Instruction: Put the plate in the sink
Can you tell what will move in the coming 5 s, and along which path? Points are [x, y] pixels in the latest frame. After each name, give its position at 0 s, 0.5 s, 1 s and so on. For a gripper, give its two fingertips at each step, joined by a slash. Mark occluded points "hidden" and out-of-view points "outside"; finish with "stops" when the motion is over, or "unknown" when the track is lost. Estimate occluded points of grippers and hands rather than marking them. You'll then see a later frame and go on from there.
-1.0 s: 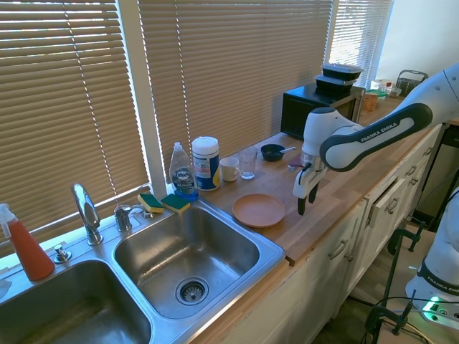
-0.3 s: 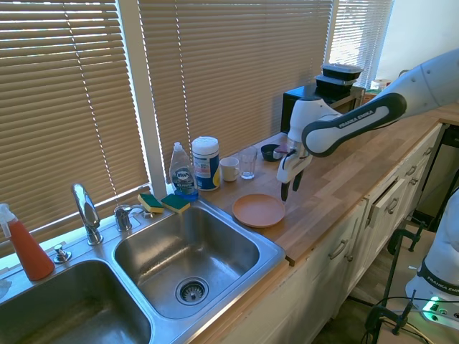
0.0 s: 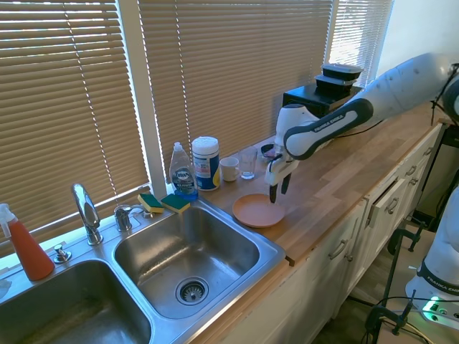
orange plate: [259, 210] [259, 210] [259, 210] [258, 212] [257, 213] [252, 214] [239, 214] [224, 218] [202, 240] [180, 270] [183, 288]
gripper: [283, 195]/[273, 204] [275, 202]/[266, 209] [274, 204]/[265, 210] [271, 207]/[266, 210] [270, 208]/[268, 208] [267, 209]/[267, 209] [255, 209]/[255, 209] [239, 209]/[239, 209] [221, 217]/[221, 217] [199, 254]/[199, 254] [202, 270]/[202, 270]

